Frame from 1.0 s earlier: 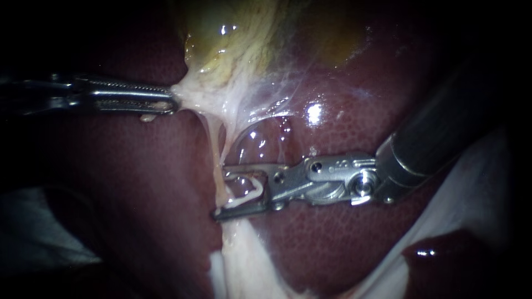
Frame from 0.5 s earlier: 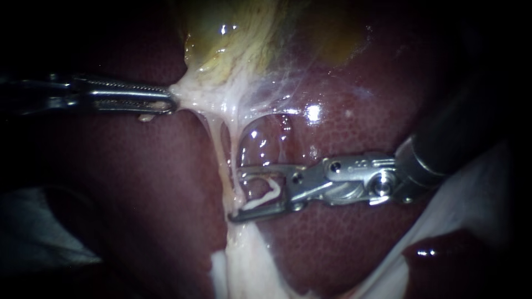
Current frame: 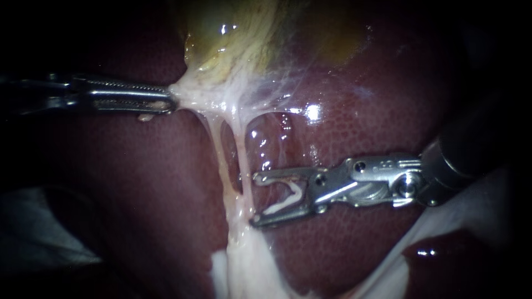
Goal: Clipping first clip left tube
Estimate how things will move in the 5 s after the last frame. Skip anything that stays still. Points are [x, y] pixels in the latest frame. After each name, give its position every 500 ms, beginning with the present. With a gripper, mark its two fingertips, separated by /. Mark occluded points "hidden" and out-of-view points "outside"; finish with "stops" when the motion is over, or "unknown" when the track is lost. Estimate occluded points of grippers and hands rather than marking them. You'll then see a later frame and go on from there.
white surgical clip: [283, 196] [298, 202] [269, 198] [259, 184] [258, 177] [257, 181] [244, 189] [231, 196] [221, 204] [220, 213] [219, 218]
yellowish tissue tube: [222, 160] [222, 160] [222, 160] [222, 160] [222, 160] [222, 160] [220, 161] [218, 162] [217, 163] [216, 167] [215, 169]
right gripper: [255, 178]/[252, 223] [266, 184]/[269, 229] [238, 182]/[235, 228] [231, 170]/[228, 211] [232, 165]/[228, 203] [231, 169]/[226, 206] [217, 177]/[214, 214] [203, 184]/[202, 222] [192, 193]/[193, 229] [189, 205]/[191, 234] [188, 213]/[190, 238]

